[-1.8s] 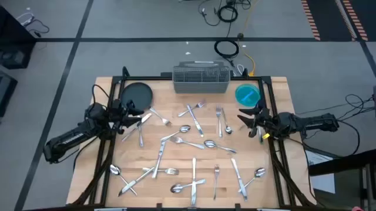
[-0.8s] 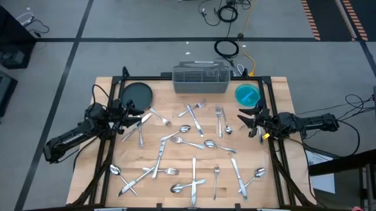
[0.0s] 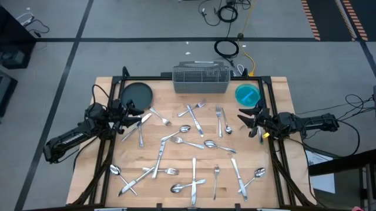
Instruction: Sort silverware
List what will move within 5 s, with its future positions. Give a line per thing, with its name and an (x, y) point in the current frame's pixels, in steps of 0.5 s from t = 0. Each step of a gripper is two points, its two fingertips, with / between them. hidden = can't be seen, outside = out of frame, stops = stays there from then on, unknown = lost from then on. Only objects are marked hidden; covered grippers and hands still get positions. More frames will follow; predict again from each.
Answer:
robot's left gripper: (144, 113)/(142, 119) (144, 107)/(143, 113) (143, 103)/(143, 109) (137, 93)/(136, 98) (117, 81)/(116, 86) (126, 84)/(129, 87) (124, 100)/(127, 102) (125, 111)/(129, 112) (138, 124)/(142, 127) (134, 128)/(137, 131) (132, 127)/(134, 129)
robot's right gripper: (237, 115)/(238, 110) (238, 113)/(239, 110) (238, 112)/(239, 109) (239, 110)/(239, 108) (258, 102)/(257, 98) (270, 95)/(270, 89) (241, 121)/(242, 116) (236, 124)/(237, 120) (236, 119)/(239, 112) (236, 118)/(241, 110) (235, 117)/(241, 109)

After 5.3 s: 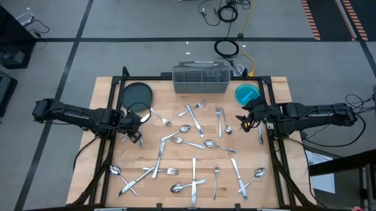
silver table knife: (137, 127) (137, 127) (137, 127) (139, 125) (141, 123) (143, 122) (160, 84) (169, 64) (174, 63) (177, 70) (177, 70)
robot's left gripper: (134, 129)/(137, 132) (131, 125)/(137, 130) (132, 126)/(138, 131) (132, 128)/(138, 133) (136, 128)/(137, 129) (143, 124)/(144, 125) (163, 85)/(165, 86) (172, 63)/(173, 63) (176, 63)/(177, 64) (180, 71)/(181, 72) (179, 73)/(183, 75)
robot's right gripper: (235, 116)/(241, 108) (235, 119)/(241, 111) (235, 122)/(240, 113) (235, 122)/(240, 113) (232, 120)/(237, 112) (233, 119)/(238, 112) (233, 109)/(239, 102) stops

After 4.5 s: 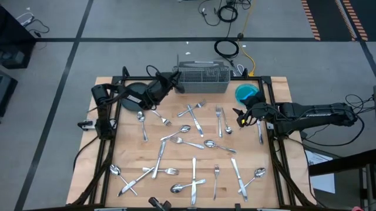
silver spoon: (219, 147) (219, 147) (219, 147) (219, 147) (219, 147) (219, 147) (219, 147) (219, 147) (219, 146) (219, 145) (211, 119)
robot's left gripper: (180, 71)/(181, 72) (179, 73)/(183, 75) (176, 70)/(182, 75) (146, 96)/(152, 100) (148, 120)/(148, 128) (153, 131)/(158, 136) (153, 140)/(158, 145) (150, 137)/(154, 142) (149, 136)/(154, 142) (149, 134)/(153, 139) (149, 127)/(154, 133)
robot's right gripper: (233, 108)/(239, 101) (233, 108)/(239, 101) (233, 108)/(239, 101) (233, 108)/(239, 101) (232, 108)/(239, 101) (229, 112)/(234, 104) (210, 135)/(212, 126) (215, 146)/(218, 137) (216, 147)/(219, 141) (215, 143)/(215, 143) (206, 114)/(206, 114)

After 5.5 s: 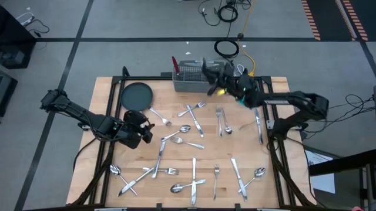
silver spoon: (206, 72) (199, 61) (196, 62) (196, 64) (197, 63) (197, 62) (198, 65) (198, 73) (199, 77) stops
robot's left gripper: (149, 119)/(155, 124) (149, 116)/(155, 121) (148, 112)/(154, 117) stops
robot's right gripper: (203, 66)/(203, 66) (192, 56)/(192, 56) (199, 54)/(199, 54) (194, 61)/(194, 61) (194, 59)/(194, 59) (195, 58)/(196, 58) (196, 58)/(198, 57) (195, 58)/(198, 57) (190, 61)/(193, 59) (210, 66)/(214, 64) (223, 107)/(226, 105)

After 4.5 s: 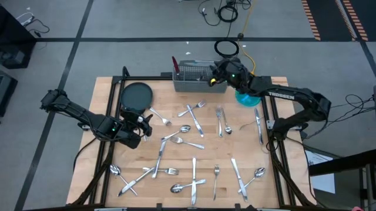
silver fork: (219, 121) (219, 121) (219, 121) (218, 121) (214, 123) (212, 119) (209, 113) (207, 108) (212, 76) (214, 64) (212, 64)
robot's right gripper: (210, 66)/(214, 64) (223, 107)/(226, 105) (219, 116)/(222, 114) (214, 121)/(217, 119) (211, 122)/(214, 120) (210, 122)/(214, 121) (213, 124)/(213, 124) (206, 103)/(206, 103) (212, 66)/(212, 66) (210, 63)/(210, 63) (213, 60)/(213, 60)

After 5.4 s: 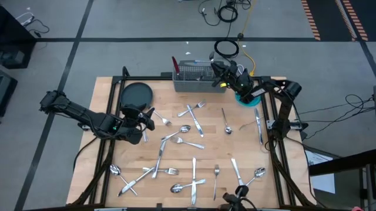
silver fork: (212, 64) (207, 68) (197, 72) stops
robot's right gripper: (211, 63)/(211, 63) (210, 65)/(211, 64) (209, 68)/(211, 64) (236, 104)/(238, 101) (248, 124)/(250, 120) (250, 128)/(252, 123) (242, 124)/(244, 119) (244, 124)/(247, 120) (243, 121)/(248, 120) (241, 125)/(246, 124) (240, 128)/(245, 128)

